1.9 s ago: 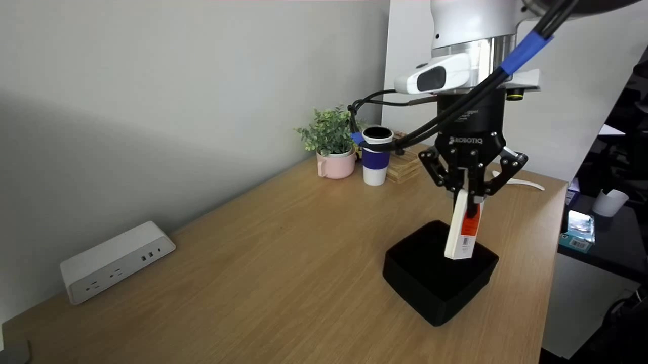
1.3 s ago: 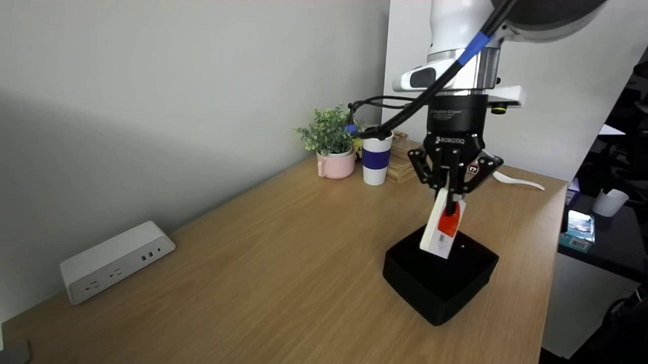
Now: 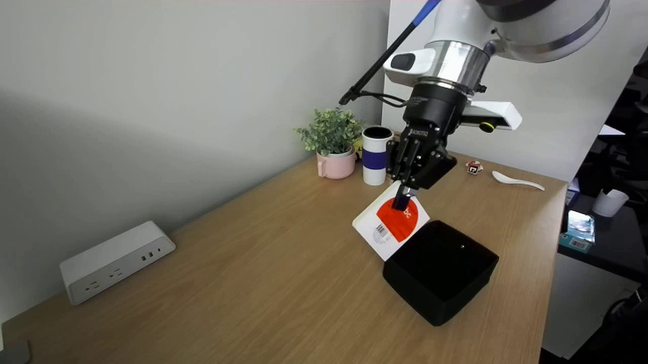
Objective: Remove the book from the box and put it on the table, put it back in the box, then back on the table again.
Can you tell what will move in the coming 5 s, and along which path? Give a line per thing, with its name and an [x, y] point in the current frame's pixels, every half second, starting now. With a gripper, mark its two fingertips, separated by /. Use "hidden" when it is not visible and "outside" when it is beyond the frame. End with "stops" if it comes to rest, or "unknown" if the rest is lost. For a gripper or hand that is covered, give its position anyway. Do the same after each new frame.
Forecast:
white book with red abc cover: [391, 221] [384, 221] [378, 214] [388, 212] [397, 212] [410, 219] [427, 225] [447, 236] [472, 248] [492, 253] [488, 247]
gripper: [394, 206]/[398, 209] [386, 207]/[390, 210] [380, 199]/[381, 201] [395, 199]/[393, 200] [403, 197]/[400, 197] [413, 205]/[409, 205] [431, 211]/[425, 210] [451, 221]/[445, 219] [474, 232]/[467, 231] [494, 237]/[486, 236] [489, 231]/[482, 229]

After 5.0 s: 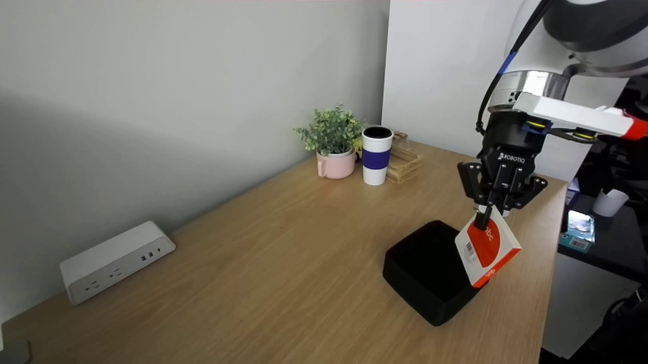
white book with red abc cover: [488, 247] [499, 247] [493, 240] [495, 233] [490, 221] [479, 217] [467, 224] [464, 231] [467, 236] stops
gripper: [489, 231]/[482, 229] [496, 232]/[490, 233] [489, 225]/[485, 226] [490, 219]/[485, 220] [487, 205]/[483, 207] [475, 203]/[472, 205] [461, 211]/[459, 212] [458, 218]/[455, 220] [463, 225]/[460, 226] [466, 227]/[462, 229] [468, 224]/[458, 228]

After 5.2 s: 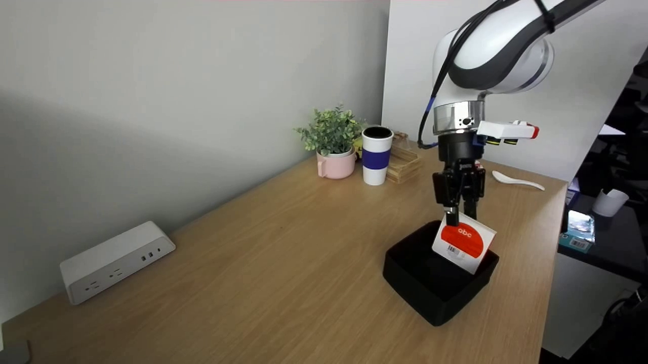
white book with red abc cover: [464, 242] [464, 242] [464, 242] [464, 242] [464, 242] [464, 242] [464, 242] [463, 242] [460, 244] [456, 247] [453, 250]
gripper: [470, 221]/[455, 227] [470, 213]/[445, 218] [469, 202]/[442, 206] [470, 201]/[443, 204] [471, 202]/[443, 205] [469, 207]/[442, 211] [462, 215]/[434, 220] [460, 221]/[432, 226] [453, 232]/[435, 236] [445, 235]/[440, 236] [444, 234]/[440, 235]

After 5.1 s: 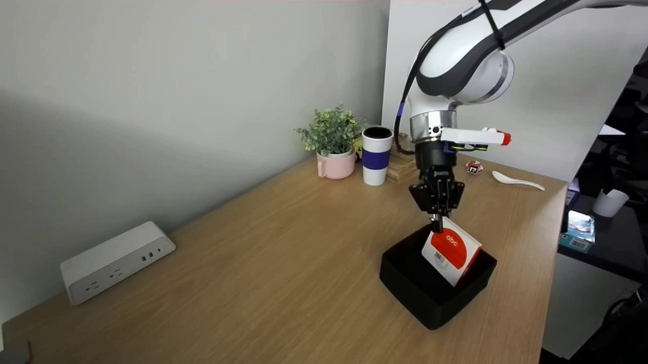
white book with red abc cover: [452, 251] [463, 233] [474, 215] [489, 203] [503, 206] [509, 215] [507, 221] [504, 227] [496, 230] [484, 229] [475, 227]
gripper: [444, 233]/[440, 234] [451, 215]/[446, 216] [467, 194]/[461, 194] [486, 182]/[480, 181] [504, 187]/[498, 186] [517, 207]/[512, 207] [534, 214]/[530, 216] [494, 213]/[490, 215] [485, 214]/[481, 216] [474, 214]/[470, 216] [466, 213]/[461, 215]

